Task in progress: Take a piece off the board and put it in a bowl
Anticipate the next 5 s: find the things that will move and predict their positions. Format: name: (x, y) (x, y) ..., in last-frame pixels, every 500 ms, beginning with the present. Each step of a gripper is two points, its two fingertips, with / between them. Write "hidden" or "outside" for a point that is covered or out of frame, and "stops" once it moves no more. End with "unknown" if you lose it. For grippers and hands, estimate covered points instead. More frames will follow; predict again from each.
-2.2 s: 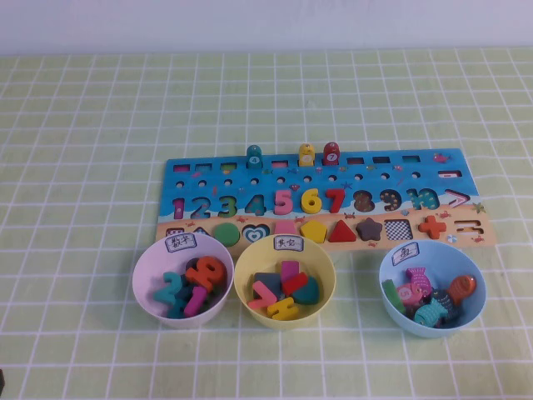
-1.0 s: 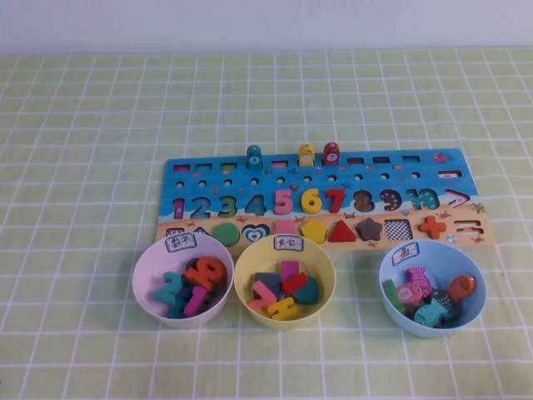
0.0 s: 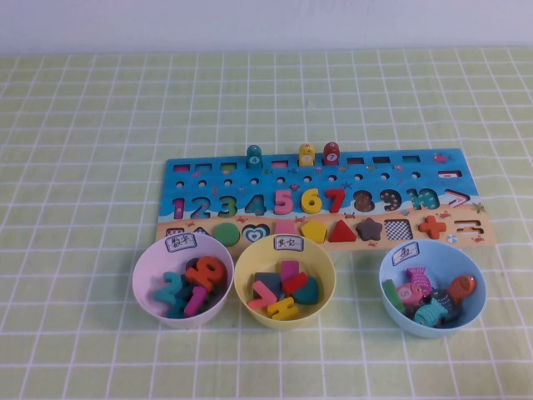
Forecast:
robot's left gripper: outside (7, 235)/(7, 235) (71, 180)/(71, 180) (174, 153)/(174, 153) (242, 179)/(255, 186) (270, 187)/(295, 197) (270, 198)/(295, 207) (272, 202)/(296, 210) (272, 203)/(291, 209) (274, 204)/(289, 209) (269, 195)/(283, 201)

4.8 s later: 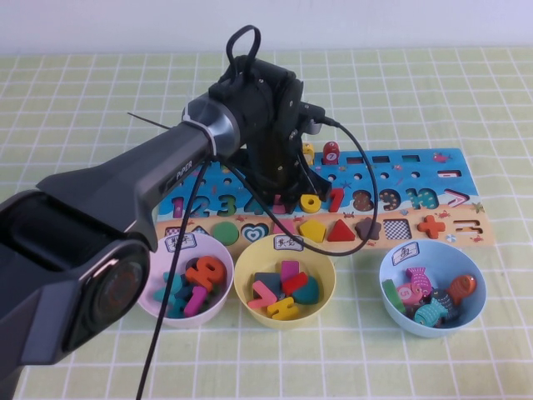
pink number 5 piece: (281, 201) (272, 190) hidden hidden hidden (183, 265) (178, 270) stops
robot's left gripper: (273, 203)/(288, 208) (265, 189)/(279, 194) (254, 142)/(270, 150) (211, 241)/(227, 252) (187, 252)/(203, 261) (173, 259)/(191, 267) (170, 237)/(194, 249) (130, 241)/(130, 242) (77, 300)/(78, 301) (71, 279)/(72, 279) outside

